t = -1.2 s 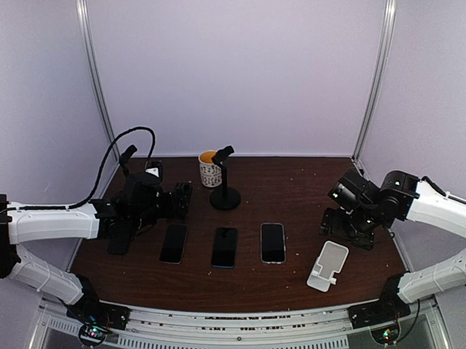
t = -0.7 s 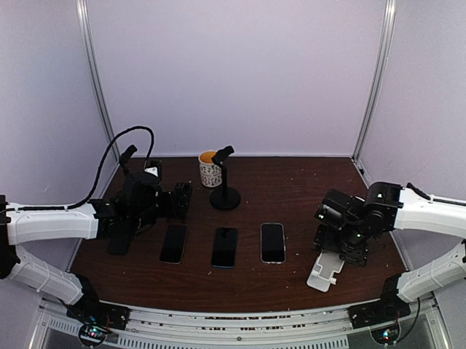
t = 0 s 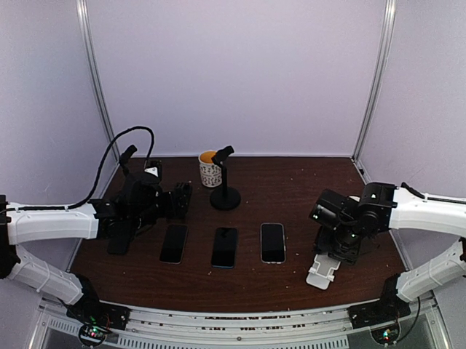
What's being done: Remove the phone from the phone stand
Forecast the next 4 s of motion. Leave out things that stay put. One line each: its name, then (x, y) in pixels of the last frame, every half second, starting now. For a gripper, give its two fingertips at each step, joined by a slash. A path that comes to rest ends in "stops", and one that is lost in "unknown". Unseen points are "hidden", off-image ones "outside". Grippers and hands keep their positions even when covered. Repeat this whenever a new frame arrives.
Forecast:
white folding phone stand: (326, 263) (323, 232) (301, 194) (279, 180) (273, 186) (273, 189) stops
left gripper: (186, 208)/(189, 189) (186, 207)/(189, 188) (187, 204)/(189, 188) (187, 203)/(189, 187) (187, 203)/(189, 187) (186, 202)/(188, 186) (182, 191)/(184, 175) (169, 176)/(170, 160) (160, 185)/(161, 170)
right gripper: (318, 251)/(339, 260) (314, 222)/(336, 229) (291, 186)/(313, 190) (270, 174)/(291, 176) (263, 180)/(284, 181) (260, 182)/(286, 182) (264, 163)/(283, 164) (285, 154)/(295, 161) (300, 169)/(310, 182)

